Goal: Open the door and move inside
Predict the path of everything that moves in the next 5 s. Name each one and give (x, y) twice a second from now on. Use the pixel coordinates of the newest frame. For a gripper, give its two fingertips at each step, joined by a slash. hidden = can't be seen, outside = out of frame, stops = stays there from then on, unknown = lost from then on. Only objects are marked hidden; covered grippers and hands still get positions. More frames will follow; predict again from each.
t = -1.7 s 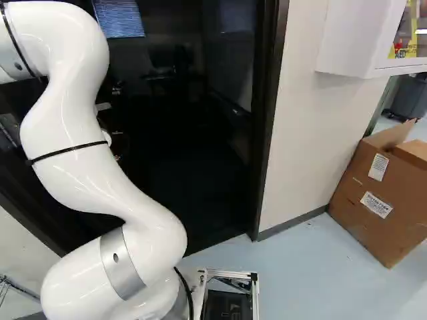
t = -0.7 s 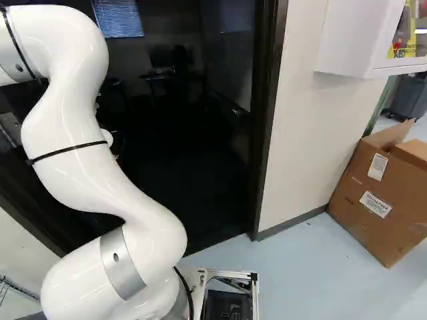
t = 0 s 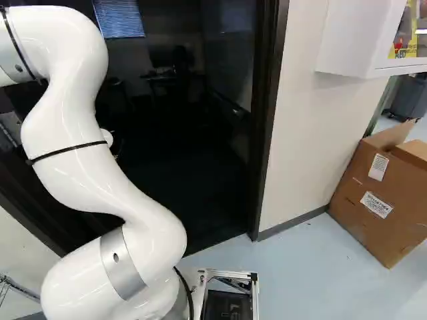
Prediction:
black robot gripper: (83, 120)/(105, 119) (89, 120)/(112, 118) (95, 119)/(118, 118) (104, 120)/(128, 118) (113, 120)/(138, 119) (124, 121)/(149, 119) (141, 124)/(167, 123) (163, 131)/(189, 129) (176, 141)/(204, 140) (182, 147)/(211, 147) (183, 148)/(212, 148)

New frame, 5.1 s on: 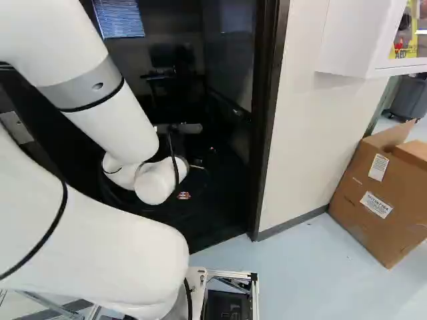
dark door: (60, 112) (55, 115) (51, 118) (52, 124) (55, 131) (58, 138) (60, 149) (60, 160) (56, 171) (51, 182) (46, 195)

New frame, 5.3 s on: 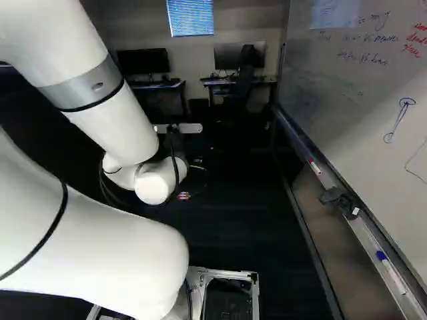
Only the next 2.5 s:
dark door: (43, 203) (39, 217) (34, 233) (30, 248) (27, 260) (25, 270)

